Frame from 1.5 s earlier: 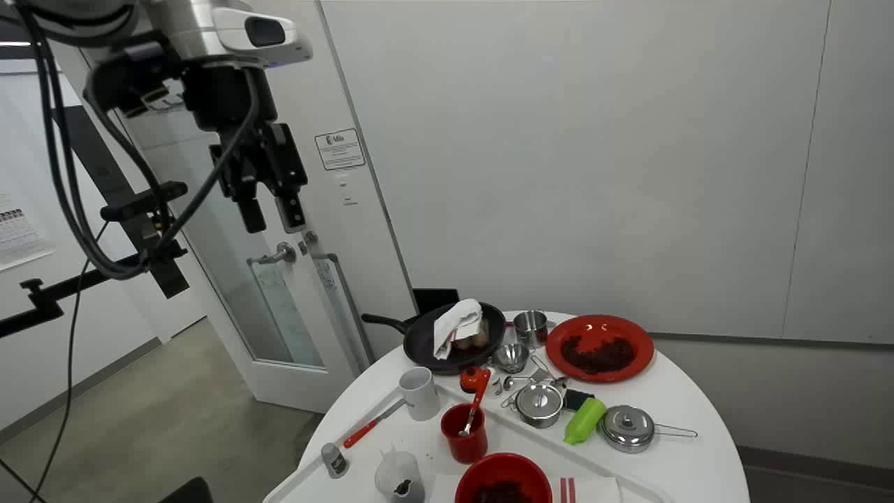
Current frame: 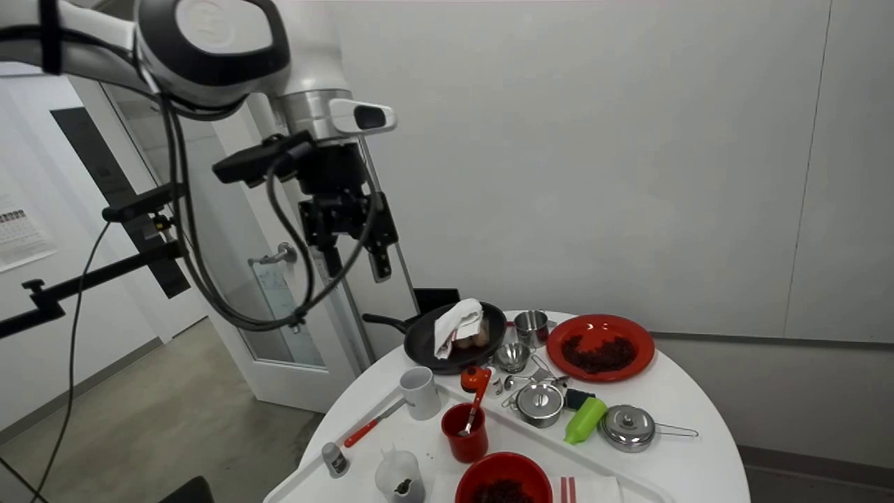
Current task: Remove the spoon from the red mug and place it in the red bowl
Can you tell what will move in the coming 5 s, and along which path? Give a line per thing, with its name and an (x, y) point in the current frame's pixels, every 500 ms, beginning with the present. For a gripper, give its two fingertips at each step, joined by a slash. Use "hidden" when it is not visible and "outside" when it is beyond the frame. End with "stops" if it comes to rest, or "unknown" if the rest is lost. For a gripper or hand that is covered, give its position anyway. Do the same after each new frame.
red-handled spoon: (475, 404) (475, 404) (475, 404) (475, 404) (476, 401) (477, 395) (478, 388) (478, 372) (487, 344) (504, 340) (512, 393)
gripper: (386, 279)/(342, 276) (471, 340)/(424, 331) (494, 386)/(455, 372) (490, 413)/(456, 398) (488, 404)/(460, 393) (492, 391)/(480, 387) (486, 379)/(484, 378) (484, 367)/(481, 366) (492, 331)/(490, 330) (524, 315)/(521, 314) (542, 371)/(539, 370)

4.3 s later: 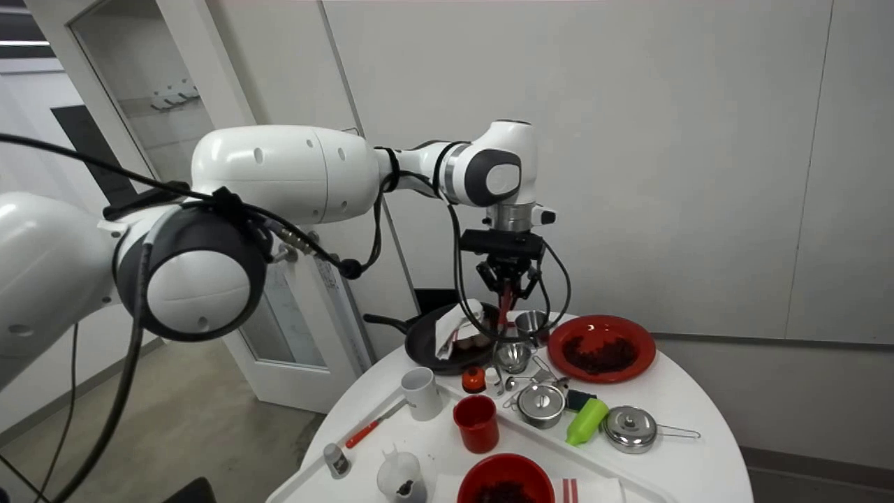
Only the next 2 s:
red-handled spoon: (501, 323) (510, 375) (503, 430) (486, 463) (503, 479)
gripper: (510, 313)/(507, 313) (544, 348)/(541, 347) (518, 419)/(515, 417) (495, 449)/(482, 438) (490, 458)/(459, 429)

